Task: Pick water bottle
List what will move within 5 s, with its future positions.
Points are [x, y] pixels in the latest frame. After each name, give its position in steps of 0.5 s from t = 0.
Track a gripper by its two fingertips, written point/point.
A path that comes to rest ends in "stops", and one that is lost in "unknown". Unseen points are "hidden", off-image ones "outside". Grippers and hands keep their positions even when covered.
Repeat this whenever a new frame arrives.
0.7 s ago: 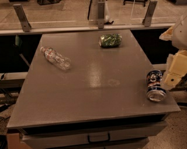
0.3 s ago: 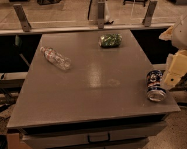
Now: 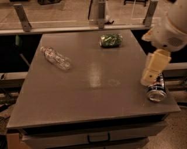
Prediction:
clear plastic water bottle: [56, 58] [56, 58] [56, 58] [56, 58] [56, 58] [56, 58] [56, 58] [56, 58] [56, 59] [56, 58] [59, 50]
robot gripper: [145, 83]/[143, 39] [113, 75]/[116, 35] [96, 70]/[102, 33] [86, 67]/[95, 31] [75, 63]/[87, 30] [62, 61]/[77, 30] [49, 59]/[67, 31] [43, 64]/[62, 37] [46, 64]/[60, 47] [51, 62]/[59, 54] [55, 55]/[60, 48]

